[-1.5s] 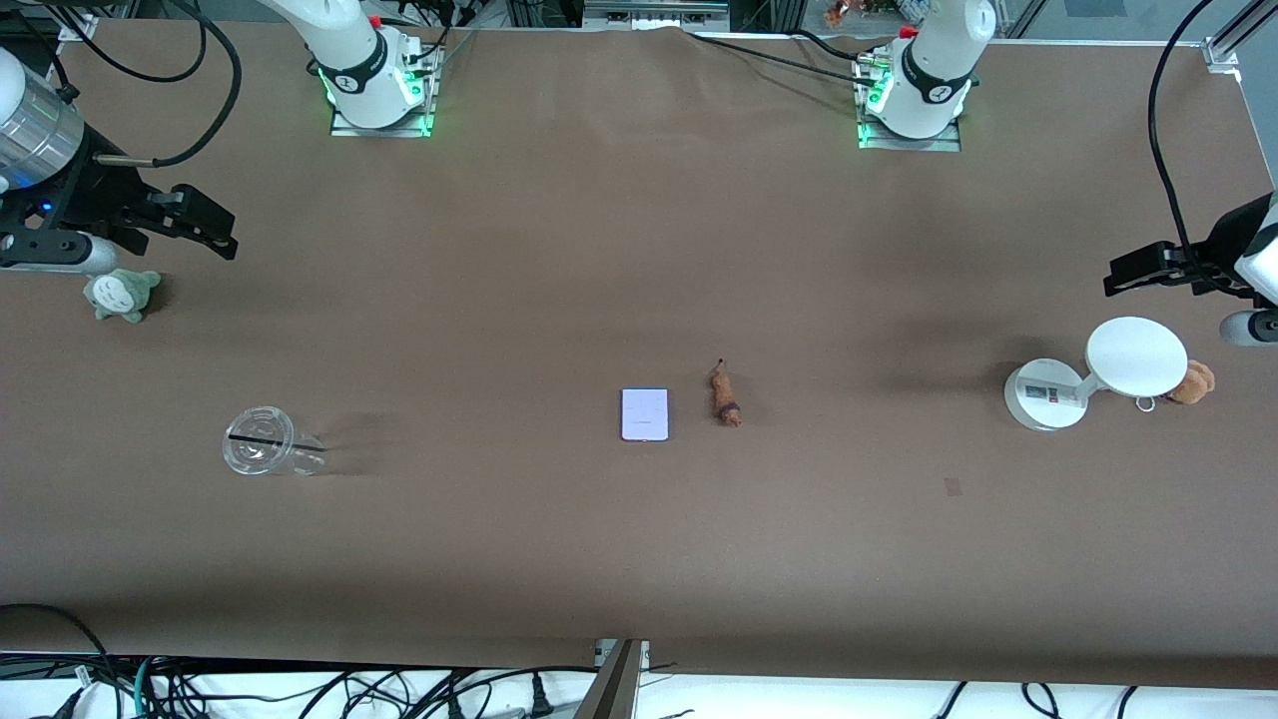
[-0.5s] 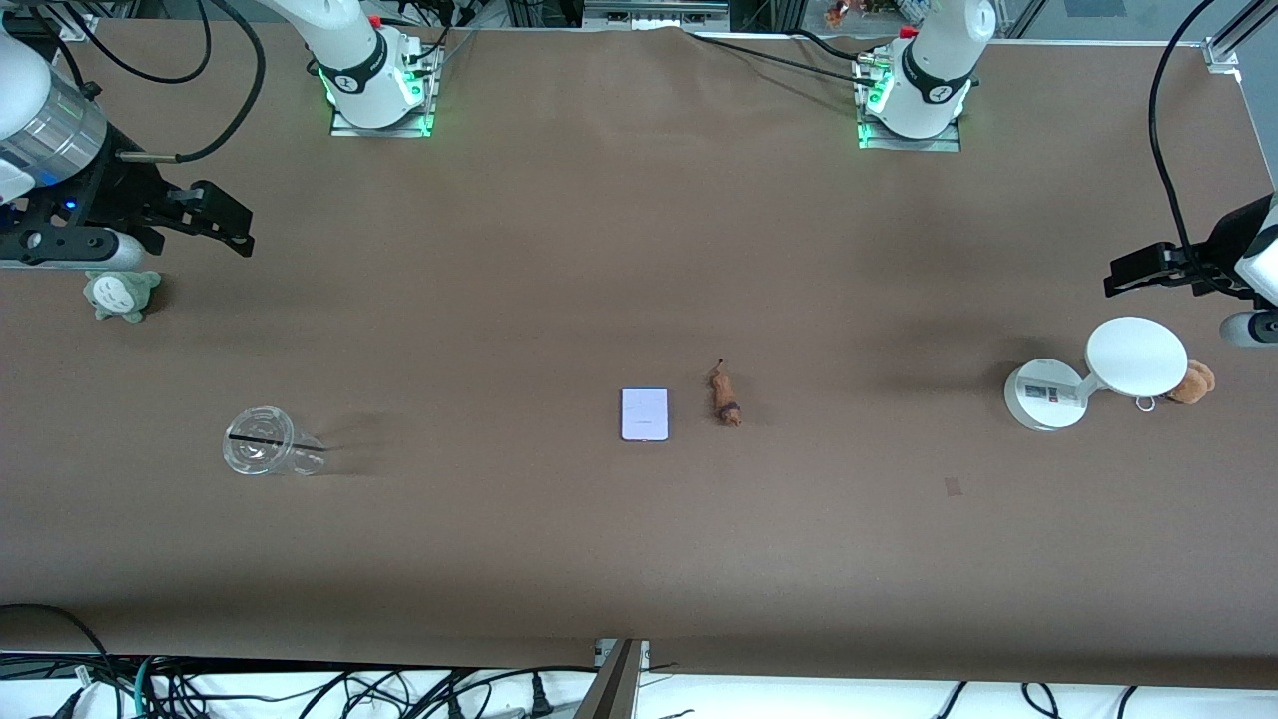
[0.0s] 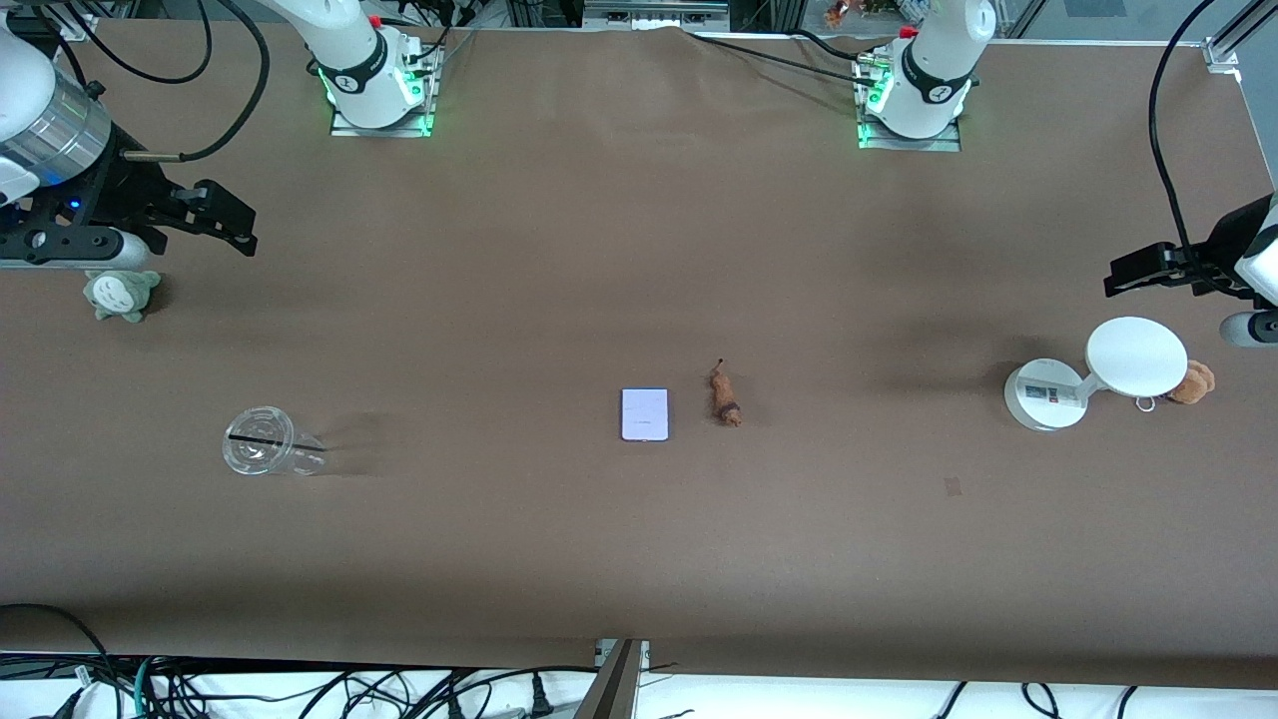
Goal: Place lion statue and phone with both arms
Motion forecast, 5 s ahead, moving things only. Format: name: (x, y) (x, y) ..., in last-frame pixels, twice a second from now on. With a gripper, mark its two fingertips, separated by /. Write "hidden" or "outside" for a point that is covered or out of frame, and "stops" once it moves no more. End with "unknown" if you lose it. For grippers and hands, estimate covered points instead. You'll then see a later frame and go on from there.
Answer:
robot's left gripper: (1109, 288)/(1190, 286) (1109, 288)/(1190, 286) (1109, 288)/(1190, 286) (1107, 290)/(1188, 288) (1102, 296)/(1181, 294) (1094, 299)/(1172, 297) (973, 327)/(1043, 325) (789, 374)/(853, 370) (707, 387)/(764, 383) (707, 410)/(762, 407) (698, 402)/(747, 398)
robot's right gripper: (167, 248)/(249, 249) (167, 251)/(249, 253) (174, 281)/(255, 282) (174, 282)/(255, 284) (176, 282)/(258, 283) (178, 282)/(259, 283) (179, 283)/(260, 283) (181, 282)/(261, 283) (193, 291)/(271, 294) (235, 306)/(309, 307) (326, 340)/(394, 334)

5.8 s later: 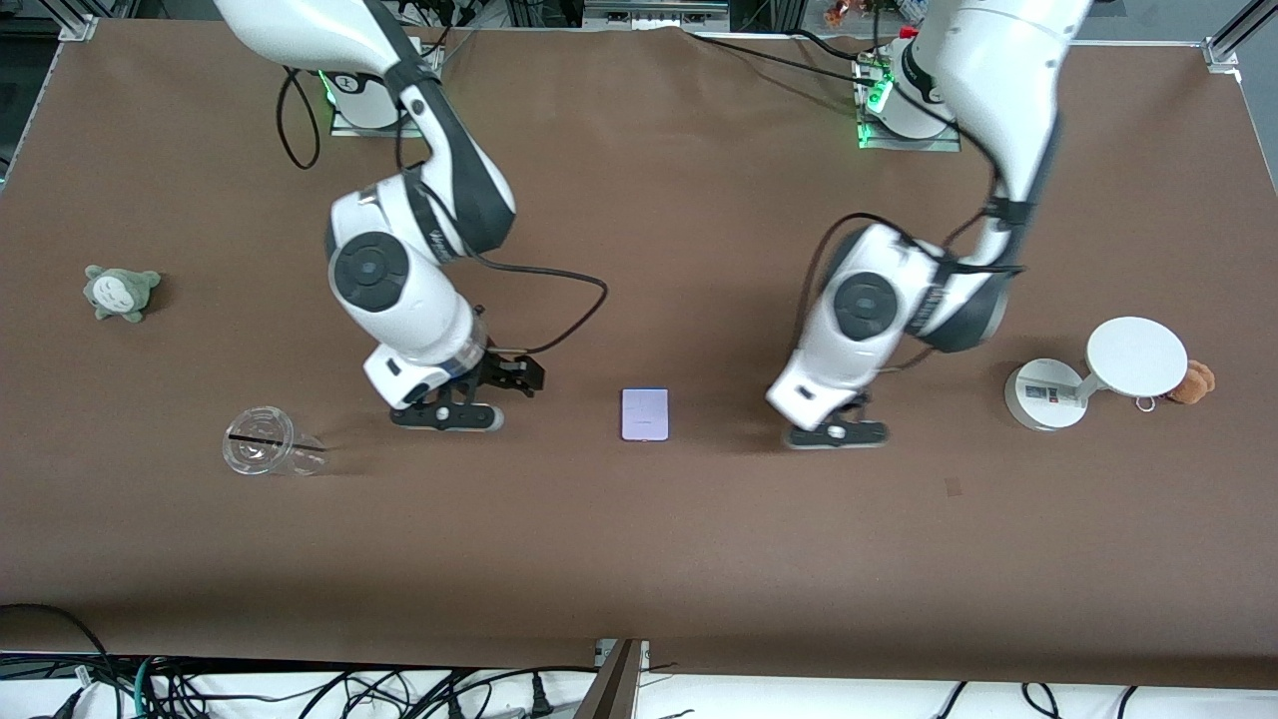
lavender folded phone: (645, 413) (645, 413) (645, 413) (645, 413) (645, 413) (645, 413) (642, 415) (586, 436) (492, 446) (391, 448) (395, 441)
robot's left gripper: (789, 414)/(810, 413) (920, 406)/(942, 407) (975, 388)/(995, 388) (974, 389)/(994, 388) (979, 390)/(999, 389) (975, 391)/(1002, 390) (966, 399)/(1025, 397) (987, 414)/(1052, 409) (1107, 342)/(1185, 331) (1124, 288)/(1203, 278) (1116, 289)/(1195, 281)
robot's right gripper: (466, 388)/(526, 390) (552, 403)/(607, 410) (594, 409)/(646, 412) (613, 409)/(665, 409) (616, 411)/(667, 411) (616, 411)/(667, 410) (619, 412)/(664, 411) (563, 431)/(610, 432) (437, 451)/(485, 451) (368, 442)/(413, 444) (373, 434)/(416, 437)

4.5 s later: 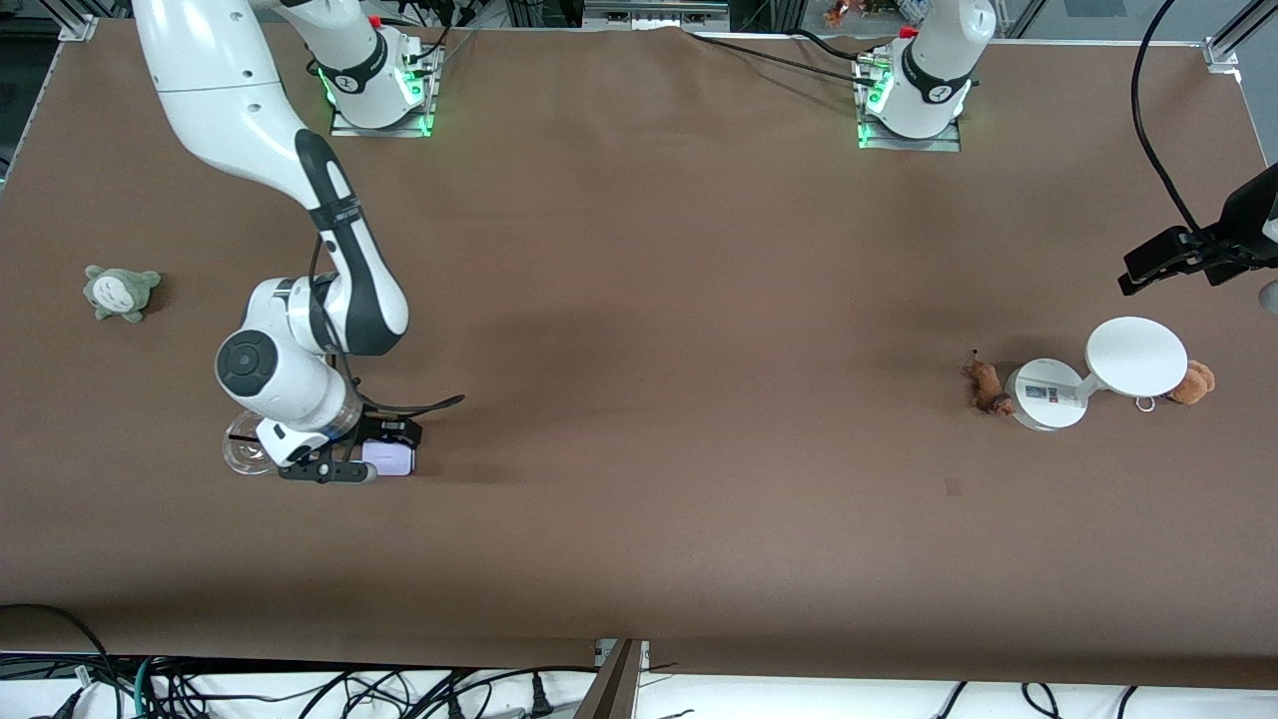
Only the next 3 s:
robot's right gripper: (366, 441)/(411, 443) (373, 434)/(416, 437) (369, 435)/(417, 437) (358, 436)/(409, 438) (307, 402)/(362, 405) (217, 307)/(279, 312) (181, 242)/(253, 245)

